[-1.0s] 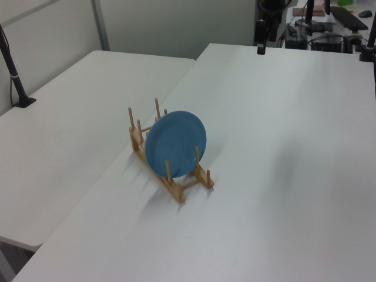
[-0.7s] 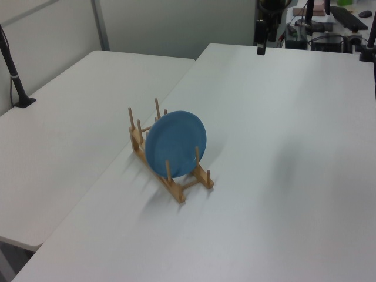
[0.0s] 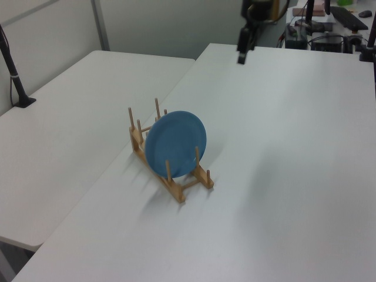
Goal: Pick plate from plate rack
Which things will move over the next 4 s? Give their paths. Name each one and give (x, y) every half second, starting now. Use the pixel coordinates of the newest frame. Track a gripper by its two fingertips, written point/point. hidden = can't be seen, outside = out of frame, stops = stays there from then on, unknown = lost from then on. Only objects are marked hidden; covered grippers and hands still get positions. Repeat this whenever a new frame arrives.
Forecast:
blue plate: (176, 144) (176, 144) (175, 144) (175, 144) (176, 144) (172, 139) (180, 102) (246, 108) (279, 131)
gripper: (249, 52)/(240, 64) (203, 90)/(193, 105) (195, 97)/(187, 110) (198, 97)/(190, 110) (197, 111)/(191, 123) (193, 114)/(192, 115) (200, 78)/(199, 79) (252, 86)/(252, 87) (278, 117)/(278, 118)

